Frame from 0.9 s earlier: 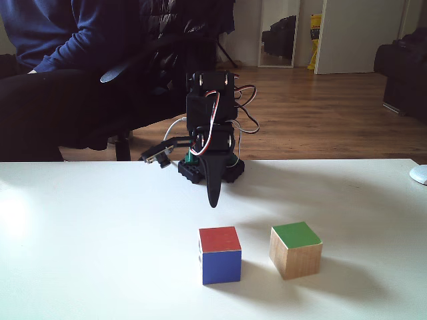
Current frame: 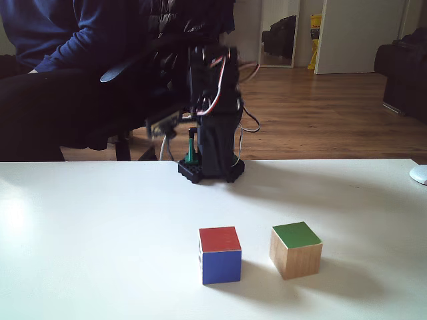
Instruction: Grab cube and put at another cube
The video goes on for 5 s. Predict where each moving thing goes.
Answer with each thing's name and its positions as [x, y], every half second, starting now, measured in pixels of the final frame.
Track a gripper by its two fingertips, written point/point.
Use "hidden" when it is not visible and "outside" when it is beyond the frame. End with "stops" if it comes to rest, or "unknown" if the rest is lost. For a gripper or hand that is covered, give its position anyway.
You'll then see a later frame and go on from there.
wooden cube with green top: [296, 250] [296, 250] [296, 250] [296, 250] [296, 250] [296, 250] [294, 248] [278, 235] [230, 183] [213, 213] [221, 219]
gripper: [228, 178]/[228, 174] [251, 173]/[265, 172] [275, 184]/[289, 207] [285, 214]/[306, 253] [298, 231]/[320, 271] [296, 236]/[316, 275] [294, 243]/[306, 269] [291, 226]/[298, 243] [238, 186]/[235, 196] [222, 212]/[216, 228] [229, 217]/[224, 237]

